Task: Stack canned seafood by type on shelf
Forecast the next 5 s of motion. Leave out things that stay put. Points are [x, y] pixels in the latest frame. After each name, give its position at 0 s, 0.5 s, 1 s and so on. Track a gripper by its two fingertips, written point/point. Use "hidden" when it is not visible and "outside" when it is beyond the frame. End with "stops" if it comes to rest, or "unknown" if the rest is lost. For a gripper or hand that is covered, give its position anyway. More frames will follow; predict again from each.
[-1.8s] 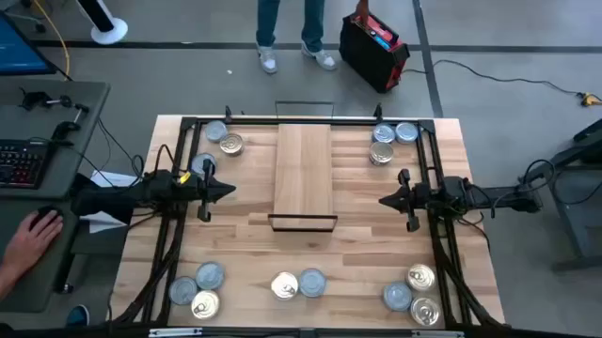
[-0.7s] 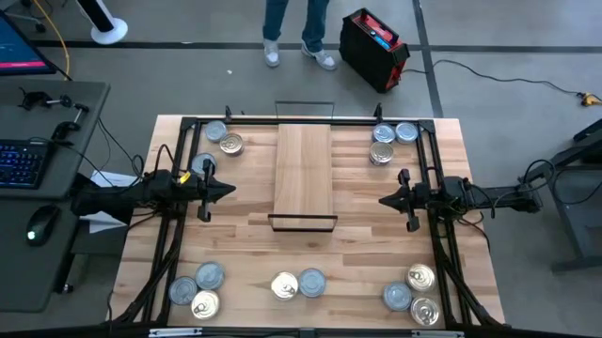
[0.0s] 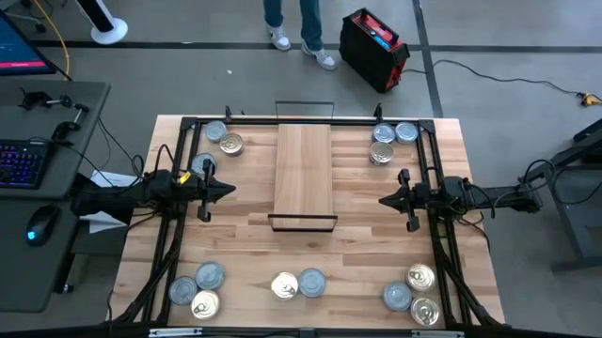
robot's left gripper: [236, 189]/[236, 189] [236, 189]/[236, 189] [236, 189]/[236, 189] [236, 189]/[236, 189] [236, 189]/[236, 189] [236, 189]/[236, 189] [236, 189]/[236, 189] [236, 189]/[236, 189] [199, 146]/[199, 146] [240, 197]/[240, 197] [213, 259]/[213, 259]
robot's right gripper: [379, 201]/[379, 201] [379, 201]/[379, 201] [379, 201]/[379, 201] [379, 201]/[379, 201] [379, 201]/[379, 201] [379, 201]/[379, 201] [379, 201]/[379, 201] [379, 201]/[379, 201] [378, 202]/[378, 201] [382, 183]/[382, 183] [398, 158]/[398, 158]

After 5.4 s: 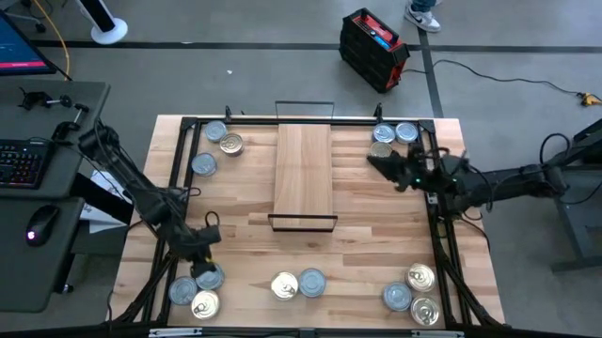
robot's left gripper: [216, 271]/[216, 271] [244, 273]/[244, 273] [268, 280]/[268, 280] [271, 288]/[271, 289] [271, 290]/[271, 290] [271, 290]/[271, 290] [269, 285]/[269, 285] [260, 280]/[260, 280] [244, 298]/[244, 298] stops
robot's right gripper: [362, 162]/[362, 162] [342, 243]/[342, 243] [324, 286]/[324, 286] [300, 285]/[300, 285] [302, 284]/[302, 284] [297, 283]/[297, 283] [284, 282]/[284, 282] [283, 281]/[283, 281] [284, 277]/[278, 263] [287, 278]/[275, 264] [289, 279]/[277, 267]

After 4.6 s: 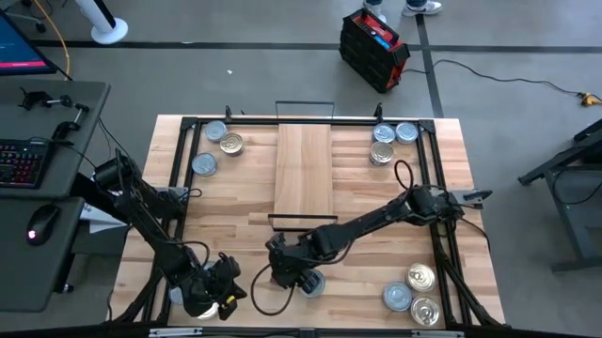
silver pull-tab can: [282, 275] [282, 275] [285, 235] [299, 181] [317, 162] [329, 144] [320, 135] [318, 134] [316, 139] stops
robot's left gripper: [246, 296]/[246, 296] [245, 296]/[245, 296] [248, 295]/[248, 295] [253, 283]/[253, 283] [258, 212]/[258, 212] [266, 177]/[266, 177] [266, 159]/[266, 159] [266, 159]/[266, 159] [266, 161]/[266, 161] stops
robot's right gripper: [287, 278]/[275, 264] [290, 279]/[278, 267] [282, 273]/[275, 262] [308, 183]/[312, 169] [334, 175]/[338, 165] [327, 143]/[329, 133] [319, 135]/[319, 126] [317, 139]/[318, 124] [315, 146]/[315, 131] stops

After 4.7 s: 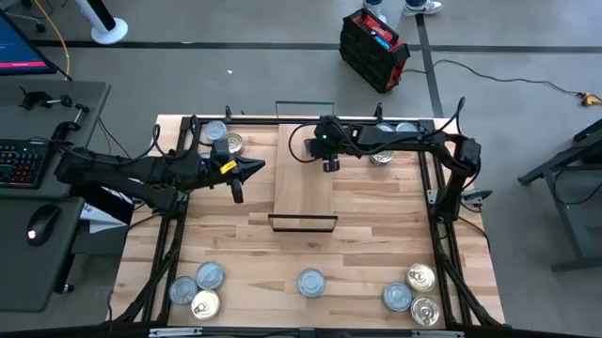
silver pull-tab can: [315, 146] [317, 141] [318, 137] [320, 133] stops
robot's left gripper: [265, 163]/[265, 163] [265, 165]/[265, 166] [264, 167]/[264, 167] [264, 168]/[264, 168] [264, 168]/[264, 168] [263, 169]/[263, 169] [263, 169]/[263, 169] [277, 187]/[277, 187] [261, 253]/[261, 253] [275, 278]/[275, 278] [301, 285]/[301, 285]
robot's right gripper: [317, 149]/[317, 139] [319, 136]/[319, 127] [318, 132]/[318, 123] [319, 140]/[319, 128] [322, 144]/[323, 131] [329, 141]/[335, 128] [374, 151]/[375, 151] [375, 151]/[375, 151] [367, 201]/[367, 201] [348, 261]/[348, 261] [334, 274]/[334, 274]

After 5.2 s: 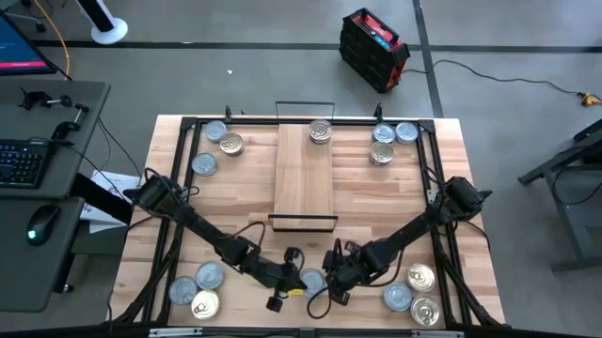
blue-grey lidded can: [311, 283] [311, 283] [310, 283] [309, 280] [310, 276] [309, 274] [307, 273] [307, 273] [317, 270] [356, 245] [361, 204]
robot's left gripper: [307, 288]/[307, 288] [301, 285]/[301, 285] [296, 282]/[296, 282] [295, 279]/[295, 279] [305, 285]/[305, 285] [291, 284]/[291, 284] [272, 261]/[272, 261] [271, 247]/[271, 247] [262, 239]/[262, 239] [241, 211]/[241, 211] [243, 203]/[243, 203]
robot's right gripper: [335, 276]/[335, 276] [330, 280]/[330, 280] [318, 281]/[318, 281] [306, 278]/[306, 278] [312, 272]/[312, 272] [320, 273]/[320, 273] [304, 276]/[313, 264] [302, 283]/[314, 267] [315, 279]/[319, 273] [371, 253]/[376, 248] [356, 206]/[361, 205]

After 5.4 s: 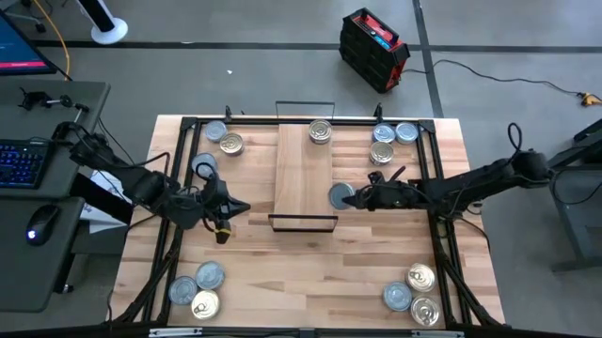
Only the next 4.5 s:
blue-grey lidded can: [342, 196] [330, 204] [317, 205] [315, 210] stops
silver pull-tab can: [381, 153] [381, 153] [381, 153] [381, 153] [381, 153] [381, 153] [380, 153] [378, 171] [372, 216] hidden
robot's left gripper: [251, 207]/[251, 207] [253, 209]/[253, 209] [253, 209]/[253, 209] [252, 209]/[252, 209] [251, 209]/[251, 209] [251, 209]/[251, 209] [258, 211]/[258, 211] [263, 210]/[263, 210] [263, 220]/[263, 220] [259, 235]/[259, 235]
robot's right gripper: [342, 201]/[345, 201] [331, 207]/[334, 208] [318, 210]/[326, 209] [324, 217]/[333, 213] [346, 205]/[356, 196] [385, 173]/[396, 171] [386, 153]/[386, 153] [382, 158]/[382, 158] [376, 214]/[376, 214] [364, 270]/[364, 270]

